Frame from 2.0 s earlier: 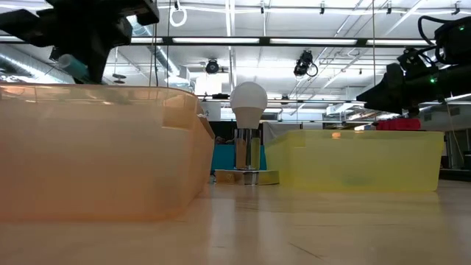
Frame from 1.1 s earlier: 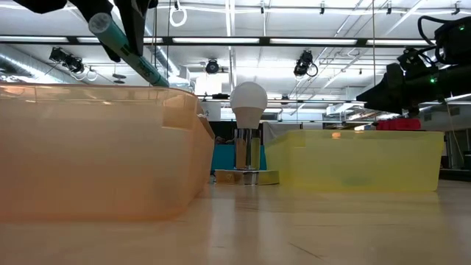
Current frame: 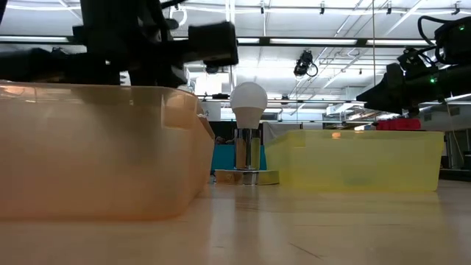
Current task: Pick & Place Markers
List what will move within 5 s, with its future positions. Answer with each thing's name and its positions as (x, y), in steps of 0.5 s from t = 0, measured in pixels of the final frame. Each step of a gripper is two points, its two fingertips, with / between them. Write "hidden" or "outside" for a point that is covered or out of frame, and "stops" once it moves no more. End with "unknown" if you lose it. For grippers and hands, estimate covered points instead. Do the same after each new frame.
robot's left gripper: (131, 164)/(146, 162) (130, 177)/(160, 174) (132, 153)/(189, 147) (169, 110)/(195, 98) (172, 96)/(148, 88) (140, 94)/(107, 83) (147, 97)/(124, 89) (149, 106)/(132, 102) (129, 115)/(112, 110) (127, 133)/(107, 129) (112, 151)/(90, 148)

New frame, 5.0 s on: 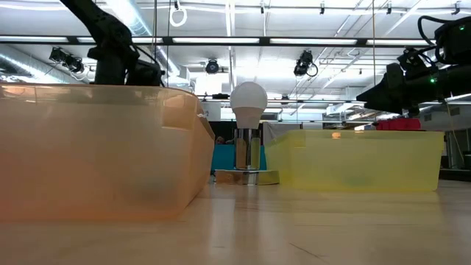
blue-grey marker: hidden hidden hidden hidden hidden hidden hidden (110, 85) (96, 64) (87, 37) (103, 29)
robot's left gripper: (112, 151)/(90, 148) (110, 165)/(88, 160) (107, 169)/(92, 165) (100, 171)/(96, 170) (114, 152)/(110, 150) (132, 122)/(129, 120) (138, 114)/(136, 112) (128, 93)/(128, 90) (103, 82)/(107, 79) (101, 62)/(109, 59) (115, 34)/(125, 33)

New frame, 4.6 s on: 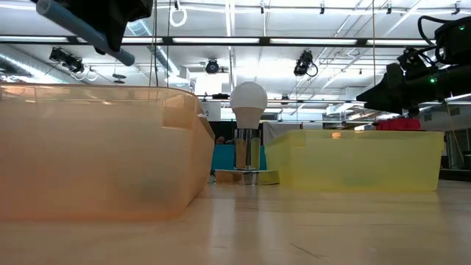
blue-grey marker: (85, 32) (107, 28) (125, 25) hidden hidden hidden hidden hidden hidden hidden hidden
orange plastic bin: (104, 151) (104, 151) (104, 151) (104, 151) (104, 151) (107, 151) (116, 152) stops
robot's left gripper: (100, 56)/(109, 54) (121, 28)/(132, 27) (136, 56)/(147, 56) (137, 105)/(150, 106) (132, 158)/(145, 157) (131, 186)/(146, 186) (130, 180)/(172, 179) (126, 139)/(174, 136) (134, 83)/(177, 81) (120, 57)/(163, 57) (53, 65)/(99, 72)

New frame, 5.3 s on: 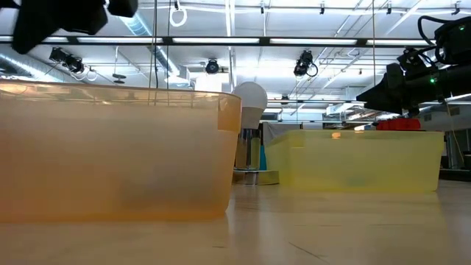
robot's left gripper: outside/(24, 55) outside outside outside outside outside outside outside outside outside outside

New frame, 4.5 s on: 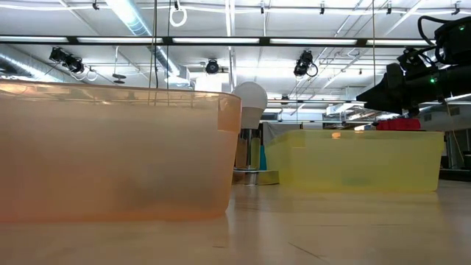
red marker: hidden hidden hidden hidden hidden hidden (115, 5) (140, 12) (131, 39) (122, 92) (119, 146)
robot's left gripper: outside outside outside outside outside outside outside outside (118, 37)/(132, 38) (120, 94)/(134, 95) (115, 149)/(131, 150)

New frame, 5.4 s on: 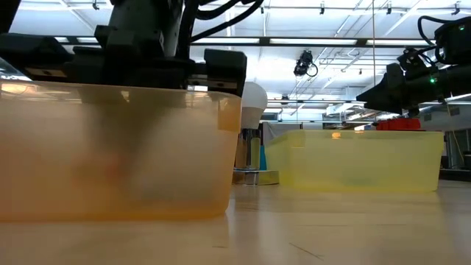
red marker: (115, 172) (115, 185) (115, 193) stops
robot's left gripper: (103, 172)/(119, 173) (85, 170)/(143, 173) (173, 105)/(207, 90) (194, 21)/outside outside (177, 5)/outside (149, 44)/(150, 37) (136, 56)/(126, 45) (132, 60)/(121, 48) (128, 65)/(118, 53) (125, 65)/(105, 49)

